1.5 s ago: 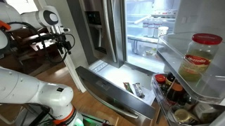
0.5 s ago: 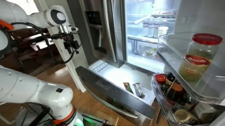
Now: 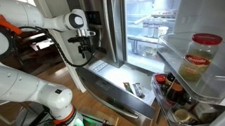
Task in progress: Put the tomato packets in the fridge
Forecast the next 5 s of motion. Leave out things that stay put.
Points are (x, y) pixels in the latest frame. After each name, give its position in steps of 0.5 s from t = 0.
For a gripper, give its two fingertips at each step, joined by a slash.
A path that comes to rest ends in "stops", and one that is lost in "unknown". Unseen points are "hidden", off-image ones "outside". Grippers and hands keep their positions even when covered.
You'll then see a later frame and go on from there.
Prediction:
gripper: (93, 58)/(85, 58) (100, 60)/(91, 60) (100, 60)/(91, 60) (103, 62)/(93, 62) (118, 72)/(107, 72) (117, 71)/(107, 71) (121, 80)/(111, 79) (128, 89)/(118, 87) (134, 87)/(125, 86) (132, 87)/(123, 87) (132, 87)/(123, 87)

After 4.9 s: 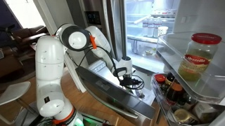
green and red packet: (128, 88) (128, 88) (128, 88) (128, 88) (128, 88) (128, 88) (128, 88) (129, 88) (132, 85) (133, 82) (135, 78)
gripper: (132, 87)/(123, 87) (130, 86)/(124, 87) (128, 87)/(127, 87) (128, 86)/(128, 86) (130, 85)/(126, 85) (130, 85)/(123, 86) (128, 86)/(125, 87) (128, 86)/(127, 86) (130, 82)/(130, 82) (131, 79)/(130, 79) (133, 77)/(132, 77)

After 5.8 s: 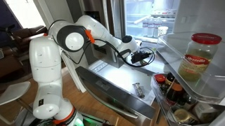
gripper: (141, 59)/(140, 59) (142, 57)/(141, 57) (145, 53)/(139, 56) (146, 52)/(138, 55) (139, 59)/(129, 60) (137, 76)/(127, 76) (137, 78)/(127, 77) (136, 82)/(126, 82) (138, 87)/(128, 87) (138, 89)/(129, 89) (139, 87)/(130, 89)

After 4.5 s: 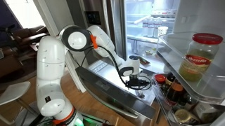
silver and black packet: (139, 90) (139, 90) (139, 90) (139, 91) (138, 86) (137, 81) (136, 76) (138, 73) (140, 71) (143, 67) (145, 61)
gripper: (138, 88)/(129, 89) (139, 87)/(131, 89) (139, 88)/(133, 90) (137, 89)/(136, 89) (137, 88)/(137, 88) (135, 81)/(135, 81) (136, 74)/(136, 74) (135, 73)/(135, 73) (137, 70)/(137, 70) (142, 64)/(142, 64) (144, 58)/(143, 58)

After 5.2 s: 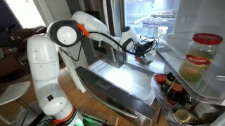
gripper: (144, 57)/(144, 57) (144, 54)/(144, 54) (148, 50)/(146, 53) (152, 42)/(146, 49) (159, 42)/(150, 48) (152, 48)/(143, 50) (152, 48)/(142, 50) (150, 42)/(140, 43) (146, 42)/(136, 43) (141, 37)/(131, 38) (138, 39)/(128, 39)

